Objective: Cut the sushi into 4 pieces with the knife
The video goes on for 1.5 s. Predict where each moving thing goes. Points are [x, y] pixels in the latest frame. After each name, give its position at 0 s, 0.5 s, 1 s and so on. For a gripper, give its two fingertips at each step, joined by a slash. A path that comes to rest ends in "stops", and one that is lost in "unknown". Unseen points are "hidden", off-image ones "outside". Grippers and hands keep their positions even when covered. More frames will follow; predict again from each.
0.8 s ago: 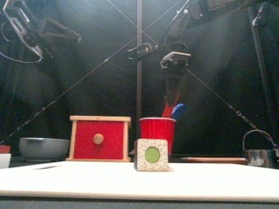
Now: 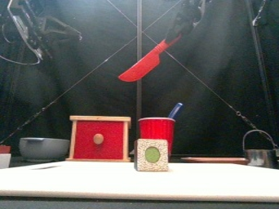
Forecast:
red plastic knife: [146, 63] [136, 61] [135, 62] [138, 64]
left gripper: [81, 38]/[52, 58] [90, 38]/[87, 54] [102, 53]/[99, 65] [107, 64]/[105, 70]
right gripper: [167, 43]/[165, 41] [166, 49]/[164, 46] [166, 52]/[165, 49] [167, 54]/[165, 51]

